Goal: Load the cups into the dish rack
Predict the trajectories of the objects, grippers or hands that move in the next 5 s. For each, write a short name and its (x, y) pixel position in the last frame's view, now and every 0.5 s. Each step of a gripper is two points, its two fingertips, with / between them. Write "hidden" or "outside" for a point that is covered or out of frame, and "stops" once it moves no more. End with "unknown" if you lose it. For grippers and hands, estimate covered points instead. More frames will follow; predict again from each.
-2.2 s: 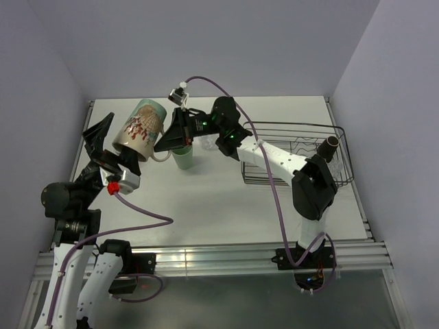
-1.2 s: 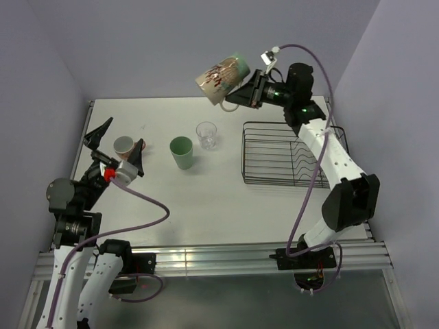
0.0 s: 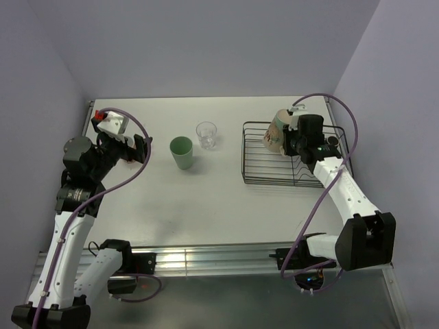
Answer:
cream and teal patterned mug: (278, 131) (276, 128) (279, 132) (282, 136) stops
robot's right gripper: (284, 145)/(288, 144) (282, 142)/(286, 141) (286, 145)/(290, 145) (288, 148)/(292, 148) (288, 152)/(292, 151) stops

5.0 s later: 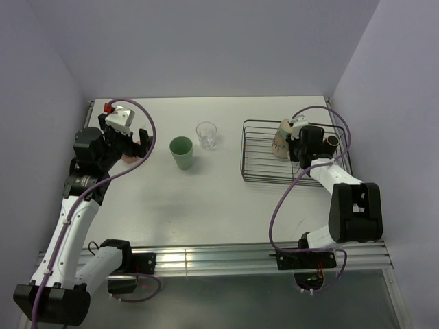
light green cup: (182, 152) (182, 152) (182, 152) (182, 152) (182, 152) (182, 152) (182, 152) (182, 152) (182, 153) (181, 156) (171, 128)
robot's left gripper: (128, 127)/(153, 137) (128, 127)/(153, 136) (128, 126)/(153, 135) (128, 126)/(153, 135) (128, 126)/(153, 136) (139, 128)/(161, 137) (164, 137)/(181, 147) (165, 139)/(181, 146) (168, 147)/(179, 151) (173, 154)/(175, 155) (163, 124)/(165, 125)
robot's right gripper: (291, 151)/(294, 150) (290, 150)/(294, 149) (287, 152)/(295, 150) (283, 153)/(301, 148) (287, 141)/(308, 136) (289, 114)/(314, 109) (284, 121)/(307, 117) (282, 124)/(305, 120) (277, 125)/(299, 120) (271, 132)/(293, 127) (268, 125)/(289, 121)

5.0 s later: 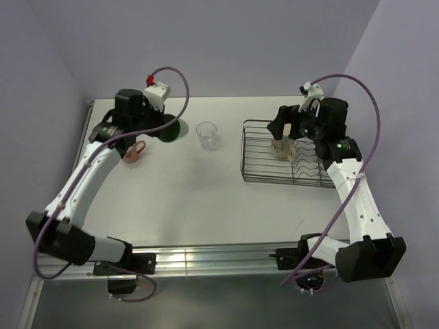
light green cup: (171, 128) (171, 126) (185, 138) (191, 146) (195, 153) (196, 153) (215, 138) (245, 115) (280, 131) (284, 150) (284, 158)
robot's left gripper: (163, 124)/(165, 125) (157, 118)/(159, 119) (171, 135)/(173, 136) (180, 144)/(181, 145) (184, 149)/(185, 150) (185, 149)/(186, 151) (175, 144)/(190, 157) (164, 138)/(184, 159) (163, 134)/(187, 151) (156, 140)/(180, 150) (148, 141)/(171, 144)
robot's right gripper: (268, 125)/(289, 121) (247, 118)/(257, 118) (223, 122)/(225, 125) (208, 134)/(207, 135) (206, 137)/(204, 136) (204, 140)/(202, 139) (212, 133)/(211, 133) (256, 105)/(260, 104) (280, 123)/(295, 118) (279, 142)/(295, 137) (278, 151)/(294, 145)

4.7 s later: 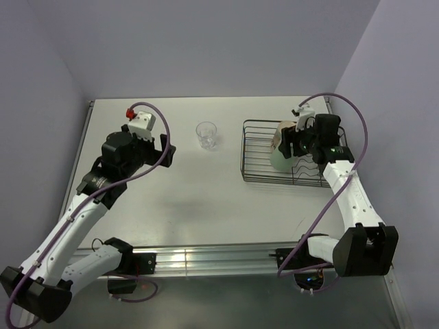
robot's left gripper: (150, 141)/(174, 147) (146, 140)/(169, 142) (145, 139)/(168, 142) (144, 139)/(168, 141) (142, 139)/(166, 141) (137, 137)/(161, 138) (116, 137)/(134, 135) (104, 147)/(120, 143) (108, 152)/(122, 149) (117, 152)/(121, 151) (120, 150)/(122, 150)
robot's right gripper: (280, 147)/(295, 142) (278, 153)/(293, 148) (279, 157)/(294, 151) (280, 157)/(295, 151) (280, 160)/(300, 152) (283, 149)/(305, 140) (288, 107)/(314, 99) (267, 118)/(291, 107) (267, 118)/(290, 107) (263, 128)/(285, 118) (254, 127)/(274, 120)

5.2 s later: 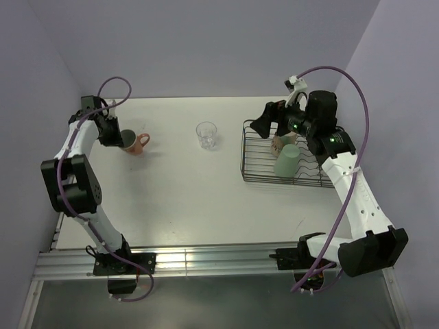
salmon flower mug: (132, 142) (149, 133) (160, 130) (163, 131) (164, 132) (165, 132) (169, 130) (199, 116) (234, 109) (259, 118) (256, 126)
robot's left gripper: (121, 144)/(123, 144) (130, 109)/(133, 111) (144, 117)/(147, 120) (149, 119)/(151, 121) (148, 119)/(151, 122) (151, 121)/(153, 123) (149, 119)/(158, 128) (140, 113)/(162, 134) (129, 113)/(157, 131) (134, 128)/(160, 137) (132, 129)/(159, 136)
robot's right gripper: (251, 124)/(269, 118) (236, 126)/(245, 122) (208, 146)/(207, 142) (190, 147)/(187, 142) (176, 146)/(174, 144) (174, 147)/(173, 147) (176, 146)/(176, 146) (202, 130)/(202, 130) (245, 117)/(248, 116) (264, 129)/(267, 128) (260, 134)/(264, 134)

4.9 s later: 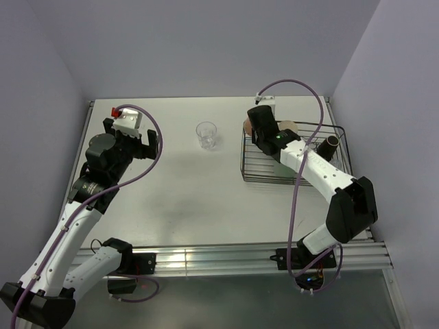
salmon flower mug: (256, 125) (257, 129) (259, 132) (259, 135) (259, 139) stops
robot's left gripper: (132, 129)/(159, 136) (132, 129)/(159, 136) (133, 130)/(160, 136) (135, 130)/(161, 136) (135, 130)/(161, 137) (135, 131)/(162, 137) (136, 131)/(162, 137) (136, 131)/(162, 137) (137, 132)/(163, 138) (139, 132)/(164, 139) (150, 136)/(173, 143)
robot's right gripper: (260, 134)/(264, 133) (261, 137)/(264, 136) (261, 139)/(264, 139) (261, 143)/(264, 143) (261, 145)/(264, 144) (260, 147)/(263, 146) (261, 149)/(264, 148) (260, 148)/(264, 148) (255, 149)/(267, 149) (255, 145)/(268, 144) (259, 129)/(277, 128)

